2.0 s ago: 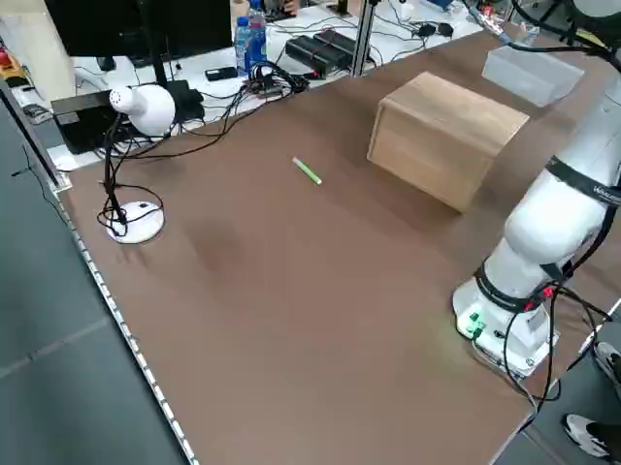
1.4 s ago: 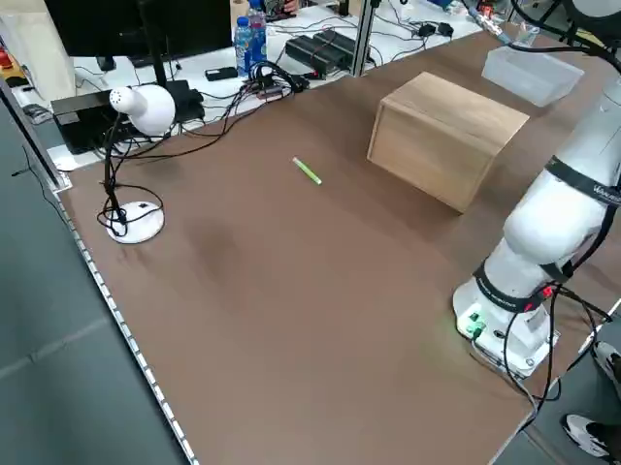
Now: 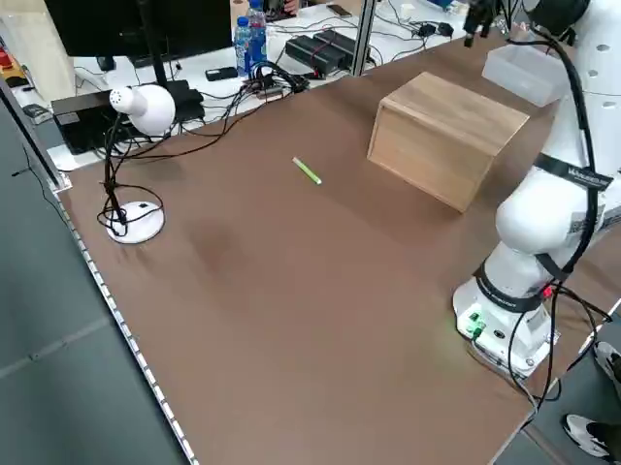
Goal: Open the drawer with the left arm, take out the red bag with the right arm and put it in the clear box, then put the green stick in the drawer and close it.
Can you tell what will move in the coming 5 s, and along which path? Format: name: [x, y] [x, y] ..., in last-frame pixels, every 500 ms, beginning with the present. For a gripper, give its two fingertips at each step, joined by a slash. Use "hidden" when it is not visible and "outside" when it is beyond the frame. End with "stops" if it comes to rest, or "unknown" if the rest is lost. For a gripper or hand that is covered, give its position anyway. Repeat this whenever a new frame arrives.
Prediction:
left gripper: [467, 46]/[483, 38] [469, 65]/[480, 60] [472, 84]/[477, 81] [473, 93]/[476, 92] [473, 96]/[477, 96] [474, 98]/[478, 98] [476, 96]/[480, 97] [480, 92]/[484, 93] [486, 87]/[490, 88] stops

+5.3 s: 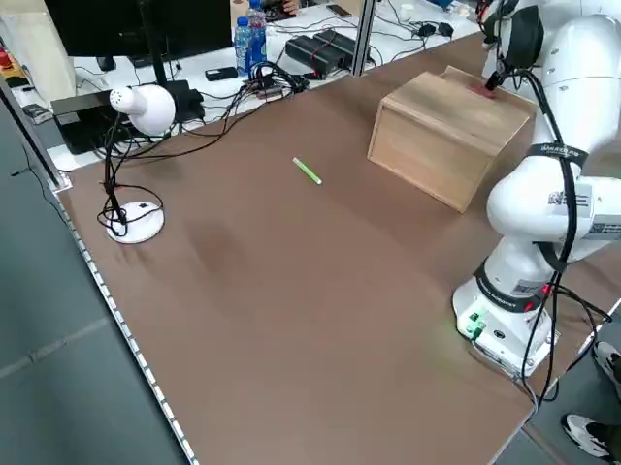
left gripper: [487, 88]/[491, 89] [490, 88]/[493, 89] [491, 87]/[495, 88] [492, 87]/[496, 87] [461, 67]/[469, 64] [426, 58]/[439, 51] [375, 91]/[393, 83] [324, 124]/[348, 115] [312, 143]/[332, 135] [309, 158]/[323, 151] [305, 173]/[314, 168]
right gripper: outside outside outside outside outside [475, 44]/[493, 49] [475, 63]/[495, 71] [475, 82]/[496, 93] [474, 86]/[496, 98] stops

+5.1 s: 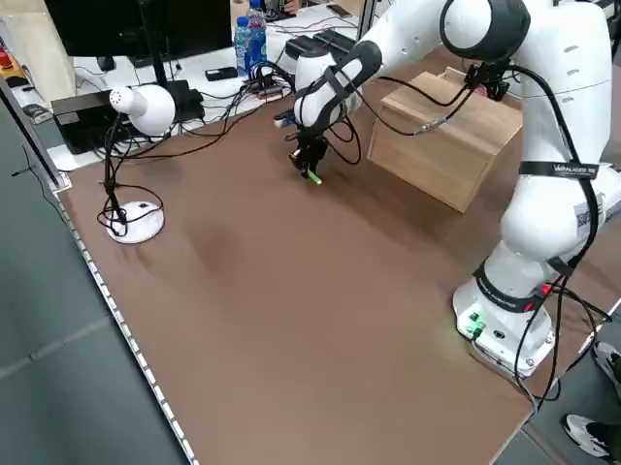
green stick: [308, 171] [306, 154] [340, 117] [383, 76] [416, 66] [442, 76] [468, 85] hidden hidden hidden hidden
red bag: [483, 94] [476, 84] [491, 64] [511, 41] [521, 41] [524, 55] [526, 69] [526, 73] stops
left gripper: [305, 176]/[312, 171] [304, 158]/[310, 154] [338, 121]/[343, 117] [380, 80]/[386, 76] [413, 70]/[419, 66] [440, 79]/[446, 76] [467, 89]/[473, 85] [457, 70]/[466, 66] [438, 43]/[450, 40] [423, 22]/[438, 19] outside
right gripper: [471, 89]/[494, 100] [471, 80]/[482, 85] [487, 58]/[495, 61] [507, 32]/[514, 35] [516, 32]/[524, 34] [518, 47]/[528, 50] [520, 63]/[531, 66] [516, 65]/[525, 68] [511, 65]/[518, 66] [503, 69]/[508, 70] [487, 90]/[492, 92]

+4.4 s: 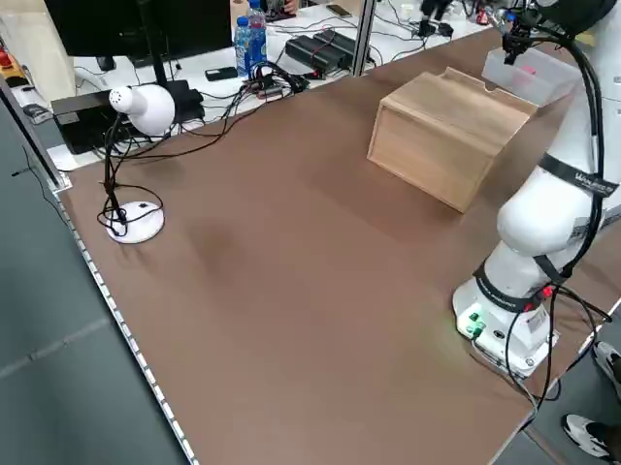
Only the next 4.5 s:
wooden drawer: [473, 109] [473, 109] [467, 112] [462, 115] [459, 116] hidden hidden hidden hidden hidden
left gripper: [423, 22]/[438, 19] outside outside outside [344, 28]/[350, 25] stops
right gripper: [506, 64]/[511, 65] [488, 89]/[493, 91] [484, 92]/[489, 94] [481, 94]/[485, 96] [477, 95]/[482, 96] [473, 91]/[478, 93] [471, 89]/[475, 91] outside outside outside

